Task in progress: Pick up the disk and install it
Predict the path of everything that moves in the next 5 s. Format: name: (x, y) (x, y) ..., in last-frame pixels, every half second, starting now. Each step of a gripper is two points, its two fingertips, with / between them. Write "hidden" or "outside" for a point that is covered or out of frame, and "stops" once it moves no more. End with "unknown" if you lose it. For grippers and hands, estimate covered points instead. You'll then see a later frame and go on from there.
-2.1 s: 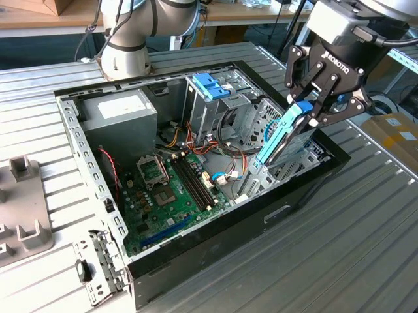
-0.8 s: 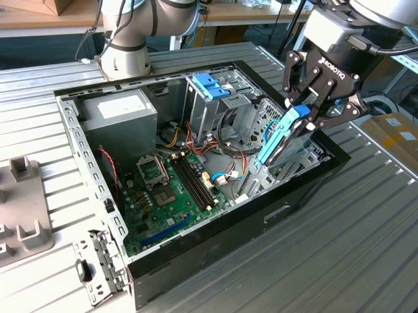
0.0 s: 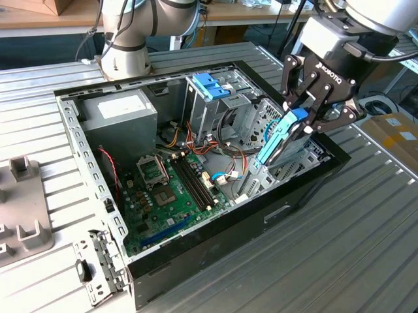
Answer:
hard disk in blue caddy: (291, 138) (290, 140) (289, 141) (285, 146) (280, 153) (275, 159) (270, 165) (268, 168) stops
black Robotiq gripper: (282, 123)/(294, 138) (281, 125)/(293, 139) (280, 126)/(292, 141) (279, 126)/(292, 142) (278, 126)/(292, 143) (277, 126)/(292, 144) (276, 126)/(292, 145) (277, 128)/(291, 144) (279, 132)/(288, 142) (281, 136)/(285, 139) (280, 139)/(282, 142)

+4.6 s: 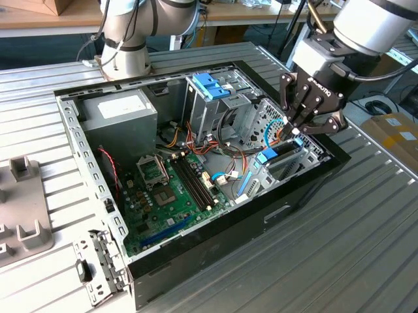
black Robotiq gripper: (281, 136)/(284, 139) (279, 140)/(282, 143) (277, 144)/(280, 147) (275, 148)/(277, 151) (273, 151)/(276, 154) (274, 150)/(277, 152) (276, 147)/(278, 149) (278, 142)/(281, 145) (280, 139)/(283, 142) (283, 135)/(285, 138) (285, 132)/(288, 134)

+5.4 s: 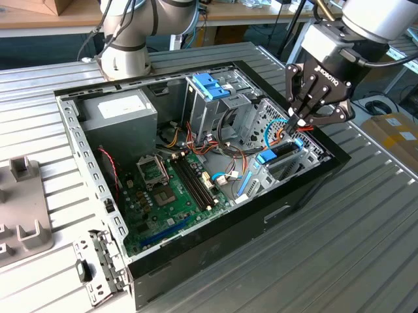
black Robotiq gripper: (287, 130)/(289, 132) (288, 129)/(290, 132) (290, 128)/(293, 131) (295, 127)/(297, 129) (299, 125)/(302, 128) (303, 124)/(305, 127) (305, 123)/(308, 126) (305, 123)/(308, 126) (306, 123)/(308, 126) (306, 123)/(308, 126) (302, 116)/(321, 131)

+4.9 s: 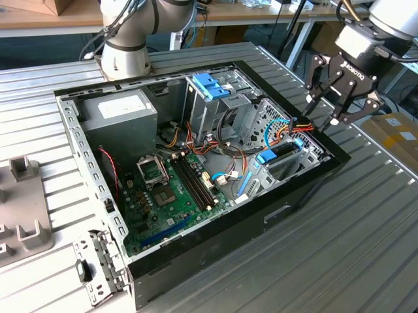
black Robotiq gripper: (302, 116)/(321, 131) (303, 117)/(322, 131) (304, 117)/(324, 132) (305, 118)/(325, 132) (306, 119)/(326, 133) (307, 120)/(327, 134) (307, 122)/(328, 135) stops

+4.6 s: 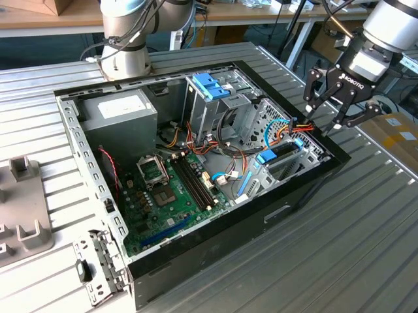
black power cable connector: (314, 127) (314, 128) (313, 128) (312, 128) (311, 129) (309, 130) (304, 132) (298, 134) (296, 135) (294, 136) (292, 137)
black Robotiq gripper: (304, 123)/(323, 136) (306, 124)/(321, 134) (308, 126)/(318, 133) (309, 128)/(315, 132) (309, 129)/(313, 132) (307, 130)/(311, 134) (302, 133)/(306, 136) (296, 135)/(300, 138) (294, 136)/(298, 139) (292, 137)/(296, 140) (290, 138)/(294, 141)

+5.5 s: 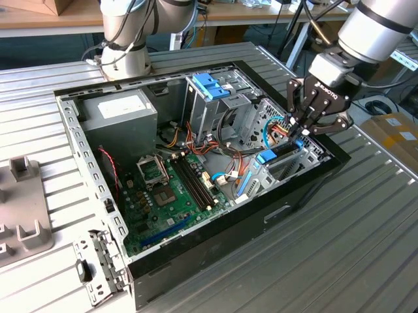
black power cable connector: (291, 137) (291, 137) (290, 137) (289, 137) (289, 138) (288, 140) (287, 141) stops
black Robotiq gripper: (289, 138)/(293, 141) (289, 137)/(292, 141) (288, 137)/(292, 140) (287, 137)/(291, 141) (287, 139)/(290, 142) (286, 140)/(289, 144) (285, 142)/(288, 145) stops

